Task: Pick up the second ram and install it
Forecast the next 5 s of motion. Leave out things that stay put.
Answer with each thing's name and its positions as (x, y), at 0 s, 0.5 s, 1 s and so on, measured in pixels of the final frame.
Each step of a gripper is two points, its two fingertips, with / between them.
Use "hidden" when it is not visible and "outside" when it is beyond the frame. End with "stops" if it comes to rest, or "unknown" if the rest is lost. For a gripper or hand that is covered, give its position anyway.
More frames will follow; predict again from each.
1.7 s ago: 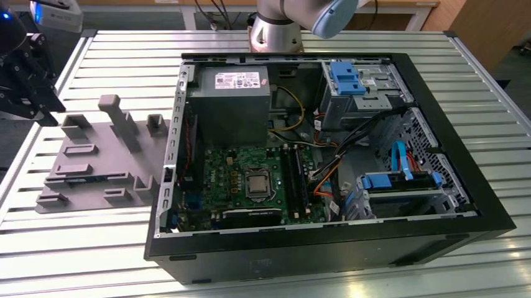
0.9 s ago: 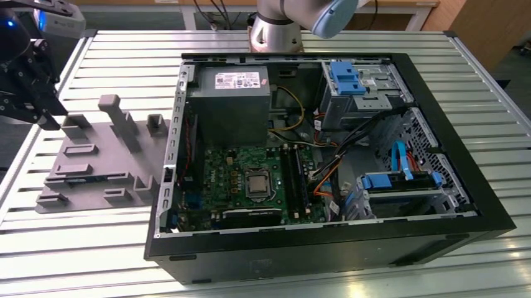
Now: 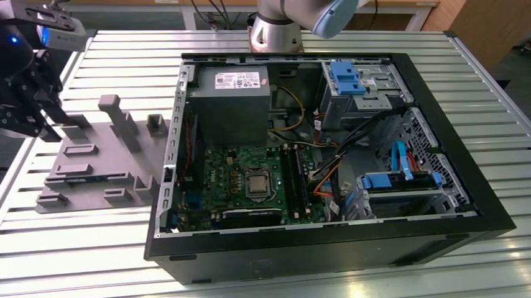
gripper: (64, 126)/(56, 143) (67, 130)/(58, 148) (69, 135)/(61, 152) (71, 139)/(63, 157) (72, 140)/(64, 158) (71, 141)/(64, 158) (72, 143)/(65, 161) (73, 145)/(66, 162) (74, 146)/(66, 163) (76, 149)/(69, 166) (77, 151)/(70, 168)

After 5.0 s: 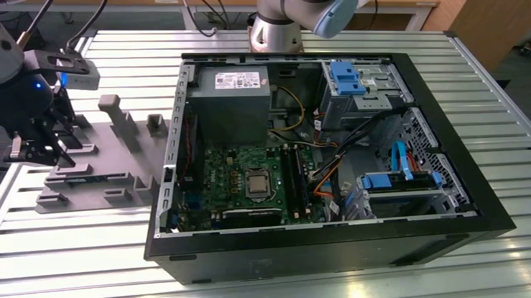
gripper: (77, 151)/(70, 168) (77, 153)/(70, 170) (77, 153)/(70, 170) (79, 156)/(72, 172) (81, 161)/(74, 178) (82, 163)/(76, 180) (82, 163)/(76, 180) (84, 165)/(78, 181) (85, 167)/(79, 183) (87, 170)/(81, 186) (88, 172)/(82, 188)

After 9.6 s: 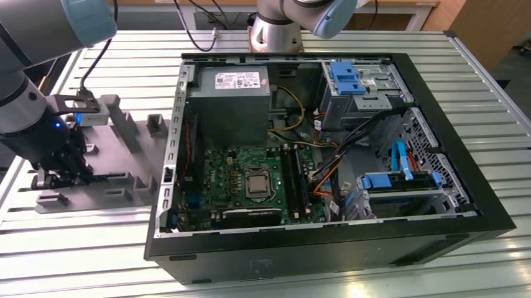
gripper: (88, 178)/(85, 186) (87, 180)/(86, 184) (87, 181)/(86, 184) (87, 181)/(86, 183) (87, 181)/(86, 183) (86, 181)/(86, 183) (85, 180)/(85, 182) (84, 179)/(83, 180) (83, 177)/(82, 179) stops

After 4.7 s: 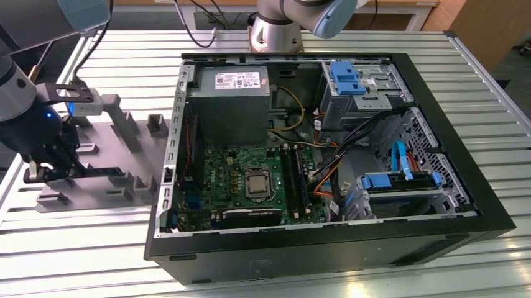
RAM stick: (80, 173) (78, 171) (76, 170) (75, 168) (74, 166) stops
gripper: (81, 176)/(80, 178) (79, 174)/(79, 176) (78, 173)/(77, 174) (76, 171)/(75, 173) (74, 169)/(74, 171) stops

